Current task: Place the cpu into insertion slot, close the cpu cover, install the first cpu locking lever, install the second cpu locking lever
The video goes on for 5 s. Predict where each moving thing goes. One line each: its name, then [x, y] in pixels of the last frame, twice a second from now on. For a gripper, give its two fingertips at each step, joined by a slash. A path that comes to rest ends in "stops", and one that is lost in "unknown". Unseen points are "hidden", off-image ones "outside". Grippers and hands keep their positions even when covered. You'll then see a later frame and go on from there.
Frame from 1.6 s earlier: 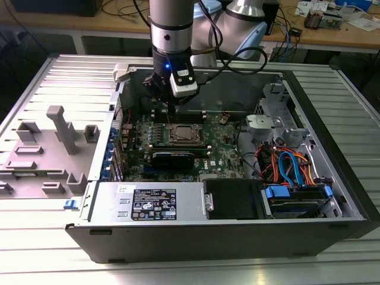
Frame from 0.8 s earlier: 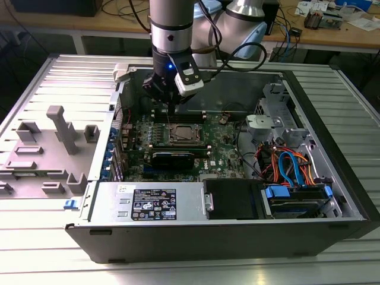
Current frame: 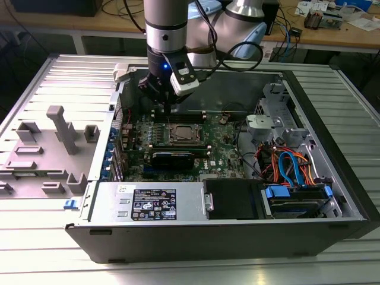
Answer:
thin metal CPU locking lever: [168, 116] [168, 116] [168, 116] [167, 116] [168, 116] [169, 116] [169, 116] [171, 116] [174, 117] [178, 117] [181, 118]
gripper: [168, 114]/[167, 114] [164, 114]/[164, 114] [162, 114]/[162, 114] [162, 114]/[162, 114] [161, 112]/[160, 112] [161, 110]/[160, 110] [163, 110]/[163, 110] [169, 111]/[169, 111] [174, 112]/[173, 112] stops

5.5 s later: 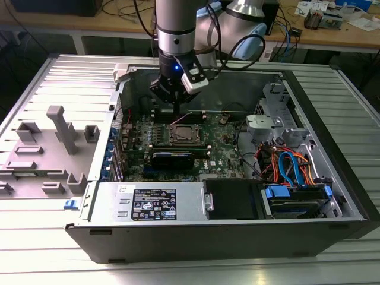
gripper: [177, 113]/[177, 113] [177, 114]/[177, 114] [177, 113]/[177, 113] [178, 114]/[178, 114] [179, 114]/[179, 114] [180, 116]/[180, 116] [181, 116]/[180, 116] [181, 116]/[181, 116] [182, 116]/[182, 116] [184, 116]/[184, 116] [187, 117]/[187, 117]

